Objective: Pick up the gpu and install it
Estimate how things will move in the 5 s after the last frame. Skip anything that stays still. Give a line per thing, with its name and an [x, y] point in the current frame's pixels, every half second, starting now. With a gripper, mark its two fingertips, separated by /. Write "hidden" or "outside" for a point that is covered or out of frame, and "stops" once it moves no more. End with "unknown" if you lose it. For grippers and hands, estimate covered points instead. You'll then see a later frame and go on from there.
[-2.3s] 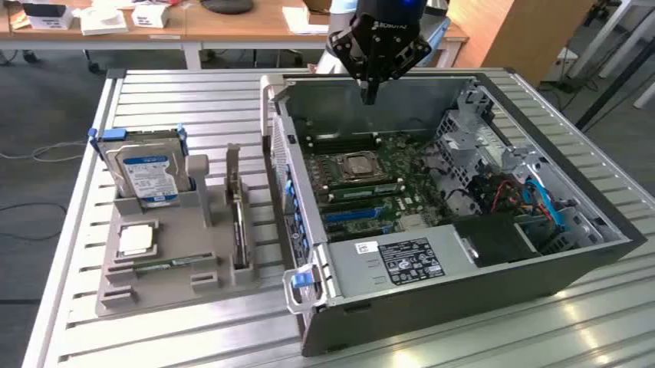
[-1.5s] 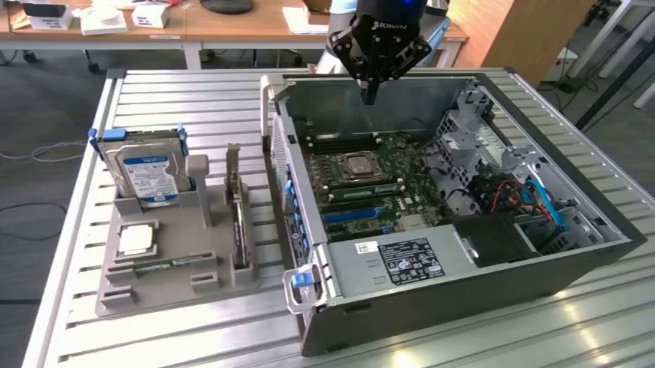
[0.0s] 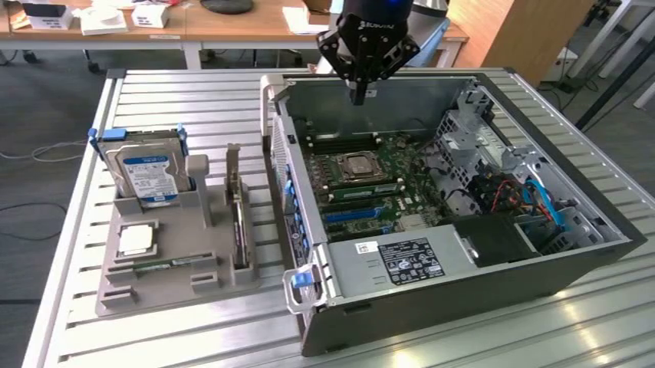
black two-finger gripper: [354, 104]/[360, 104] [348, 104]/[354, 104] [341, 105]/[347, 105] [334, 105]/[340, 105] [325, 106]/[331, 106] [316, 106]/[322, 106] [307, 107]/[313, 107] [298, 107]/[304, 107] [289, 108]/[295, 108] [278, 108]/[285, 108] [270, 109]/[276, 109]

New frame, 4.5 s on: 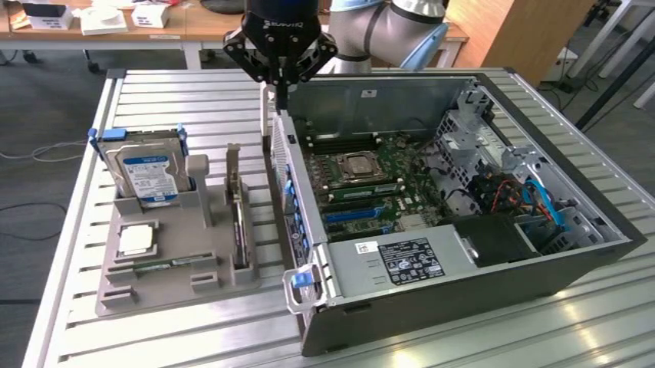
black two-finger gripper: [278, 108]/[285, 108] [270, 109]/[276, 109] [261, 109]/[267, 109] [253, 110]/[259, 110] [244, 110]/[250, 110] [240, 111]/[246, 111] [239, 113]/[245, 113] [237, 115]/[244, 115] [236, 117]/[242, 117] [235, 119]/[241, 119] [234, 124]/[241, 124]

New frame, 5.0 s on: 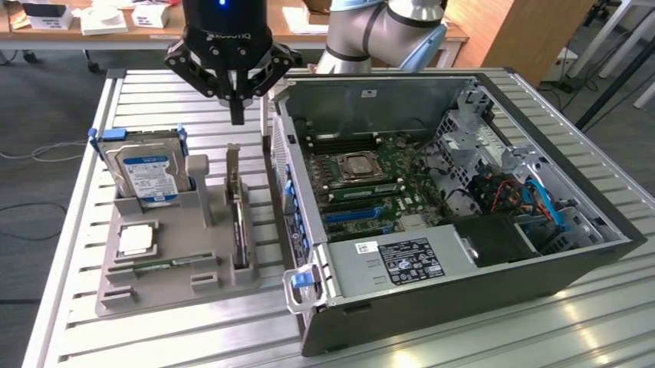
black two-finger gripper: [234, 124]/[241, 124] [234, 127]/[240, 127] [233, 129]/[239, 129] [233, 130]/[239, 130] [233, 130]/[239, 130] [230, 130]/[243, 130] [227, 131]/[246, 130] [224, 131]/[249, 130] [224, 134]/[249, 133] [224, 139]/[249, 138] [225, 144]/[250, 143]

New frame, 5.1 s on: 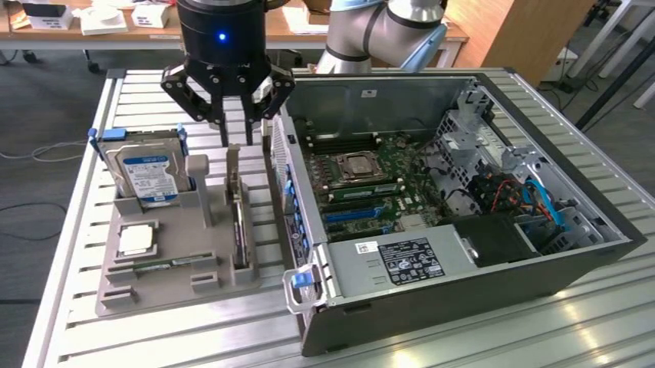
black two-finger gripper: [225, 145]/[250, 144] [226, 150]/[250, 149] [226, 155]/[250, 154] [226, 159]/[250, 158] [227, 163]/[250, 162] [227, 166]/[250, 165] [227, 169]/[250, 168] [227, 173]/[250, 172] [228, 178]/[250, 177] stops

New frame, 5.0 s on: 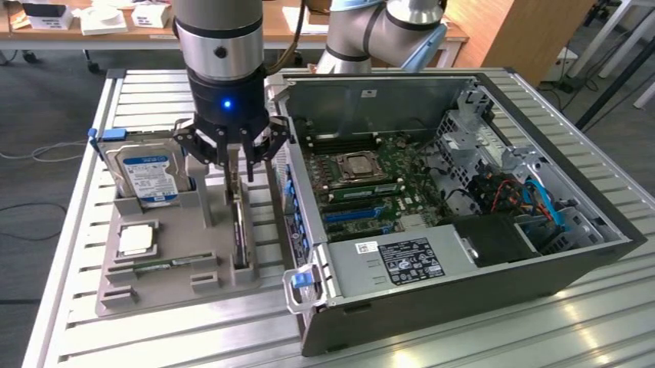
black two-finger gripper: [229, 182]/[251, 181] [229, 185]/[250, 184] [228, 187]/[250, 186] [228, 190]/[250, 189] [227, 192]/[249, 191] [224, 193]/[247, 192] [222, 194]/[244, 193] [221, 196]/[244, 195] [222, 198]/[244, 197] stops

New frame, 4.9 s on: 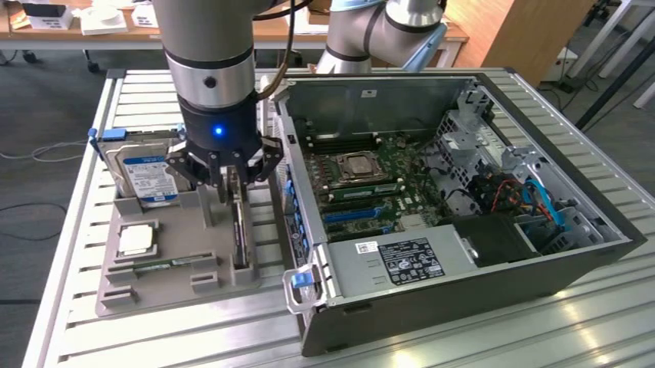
black two-finger gripper: [222, 201]/[245, 200] [222, 202]/[245, 201] [223, 203]/[245, 202] [223, 205]/[246, 204] [224, 207]/[246, 205] [224, 209]/[246, 206] [224, 210]/[247, 208] [225, 211]/[247, 210] stops

